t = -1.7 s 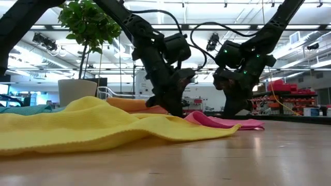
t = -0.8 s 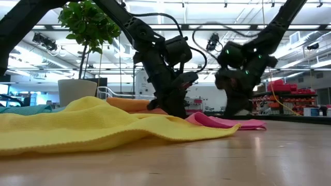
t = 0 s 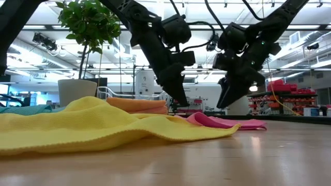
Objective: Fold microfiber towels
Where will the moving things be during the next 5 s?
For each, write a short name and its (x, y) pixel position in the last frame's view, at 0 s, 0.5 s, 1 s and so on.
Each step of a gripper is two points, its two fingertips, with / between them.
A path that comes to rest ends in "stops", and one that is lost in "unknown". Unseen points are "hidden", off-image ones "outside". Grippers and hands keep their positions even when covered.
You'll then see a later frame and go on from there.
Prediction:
pink towel: (222, 122) (222, 122) (222, 121) (220, 119) (216, 107) (211, 79) (212, 92) (224, 119) (236, 123) stops
yellow towel: (98, 128) (98, 128) (98, 128) (98, 128) (98, 128) (98, 128) (98, 128) (98, 128) (91, 129) (84, 129) (88, 129)
robot's left gripper: (184, 105)/(186, 106) (184, 115)/(188, 116) (181, 125)/(184, 127) (177, 130)/(178, 131) (182, 91)/(182, 91) (191, 33)/(191, 33) (186, 71)/(187, 71) (183, 124)/(184, 125) (163, 112)/(166, 117) (79, 129)/(75, 134) (119, 67)/(119, 66)
robot's right gripper: (222, 108)/(219, 108) (226, 115)/(222, 114) (228, 129)/(223, 128) (230, 129)/(228, 129) (226, 86)/(226, 86) (227, 41)/(227, 41) (222, 73)/(222, 73) (257, 118)/(256, 118) (271, 60)/(263, 72) (257, 50)/(257, 62) (269, 74)/(276, 82)

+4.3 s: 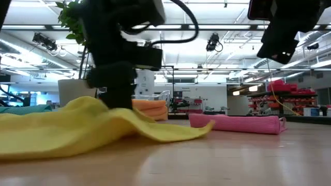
pink towel: (236, 123) (236, 123) (236, 123) (236, 123) (236, 123) (236, 123) (236, 123) (236, 123) (236, 123) (237, 123) (229, 114)
yellow towel: (83, 130) (86, 129) (90, 128) stops
robot's left gripper: (118, 140)/(116, 145) (92, 88)/(92, 88) (132, 82)/(134, 76) (80, 68)/(80, 63) (186, 69)/(194, 56) (201, 112)/(209, 103) (214, 117)/(221, 107) (214, 121)/(222, 112) (219, 118)/(224, 112) (221, 116)/(222, 114) (220, 91)/(220, 90)
robot's right gripper: (263, 45)/(259, 58) (259, 68)/(264, 79) (279, 89)/(288, 94) (282, 98)/(290, 103) (279, 115)/(289, 122) (276, 120)/(287, 128) (272, 116)/(283, 124) (272, 118)/(284, 126) (273, 122)/(281, 128) (275, 125)/(278, 126) (255, 90)/(257, 92)

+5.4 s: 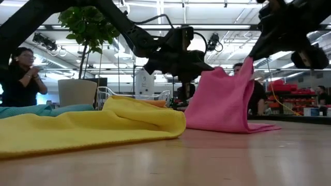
pink towel: (223, 102) (227, 116) (228, 115) (229, 117) (230, 118) (233, 116) (233, 120) stops
robot's left gripper: (212, 70)/(212, 69) (204, 99)/(204, 98) (212, 98)/(212, 98) (213, 113)/(214, 113) (222, 110)/(222, 109) (227, 95)/(228, 95) (216, 122)/(217, 122) (227, 105)/(228, 105) (221, 111)/(224, 110) (191, 100)/(194, 94) (193, 120)/(194, 117)
robot's right gripper: (251, 58)/(253, 61) (264, 100)/(267, 103) (268, 86)/(271, 88) (268, 87)/(271, 89) (267, 102)/(284, 112) (262, 99)/(282, 112) (258, 95)/(276, 108) (252, 97)/(260, 103) (251, 118)/(254, 120) (246, 105)/(249, 107) (221, 105)/(224, 107)

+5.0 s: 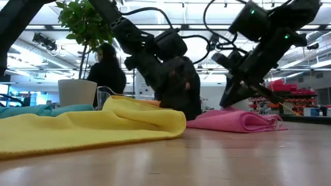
pink towel: (235, 120) (234, 120) (224, 120) (215, 121) (213, 121) (213, 121) (212, 120) (212, 120) (216, 119) (212, 101) (182, 79)
orange towel: (138, 110) (138, 110) (138, 110) (138, 110) (138, 110) hidden hidden hidden (129, 110) stops
robot's left gripper: (193, 120)/(194, 117) (183, 136)/(183, 135) (196, 88)/(196, 88) (175, 97)/(174, 95) (165, 113)/(171, 106) (162, 128)/(170, 119) (164, 127)/(166, 125) (162, 127)/(168, 120) (156, 120)/(163, 112) (161, 80)/(165, 71) (160, 19)/(161, 12)
robot's right gripper: (221, 105)/(224, 107) (227, 123)/(230, 124) (225, 92)/(227, 93) (238, 95)/(239, 97) (235, 93)/(236, 95) (228, 93)/(230, 95) (214, 103)/(224, 110) (204, 118)/(218, 129) (211, 124)/(211, 124) (206, 86)/(206, 86) (186, 55)/(186, 55)

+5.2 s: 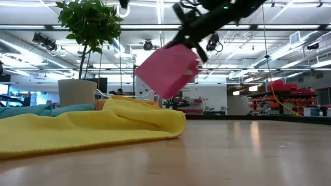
pink towel: (168, 70) (132, 71) (122, 82) (130, 96) (131, 98) (131, 102) (132, 102) (140, 102) stops
orange towel: (128, 110) (128, 110) (128, 110) (128, 110) (129, 110) (129, 110) (129, 110) (139, 111) stops
white wire basket: (127, 105) (127, 105) (127, 105) (128, 105) (129, 105) (129, 105) (129, 105) (138, 105) stops
robot's left gripper: outside outside outside outside outside outside outside outside (115, 3)/(115, 2) (102, 57)/(100, 51) (111, 96)/(104, 89)
robot's right gripper: (167, 51)/(167, 51) (135, 53)/(135, 53) (122, 63)/(122, 64) (138, 85)/(138, 85) (138, 84)/(144, 88) (138, 77)/(140, 78) (145, 97)/(145, 97) (159, 103)/(159, 103) (174, 59)/(174, 59) (193, 38)/(193, 38) (175, 94)/(177, 99)

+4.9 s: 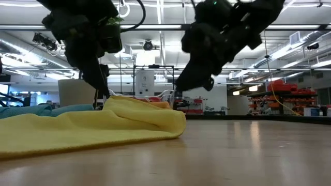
yellow towel: (92, 128) (123, 130) (153, 132) (184, 134) (187, 135) (187, 135) (187, 135) (187, 135) (194, 127) (211, 107) (193, 58)
robot's left gripper: (108, 95)/(103, 86) (112, 96)/(103, 90) (112, 96)/(103, 90) (146, 79)/(143, 75) (186, 79)/(188, 75) (210, 101)/(208, 106) (205, 109)/(202, 114) (203, 110)/(202, 113) (203, 111)/(202, 111) (183, 51)/(183, 51) outside
robot's right gripper: (178, 84)/(179, 89) (162, 106)/(165, 111) (187, 101)/(187, 101) (296, 88)/(296, 88) (320, 119)/(320, 119) (315, 118)/(315, 118) (314, 117)/(314, 117) (313, 118)/(313, 118) (309, 118)/(309, 118) (284, 52)/(284, 52) outside

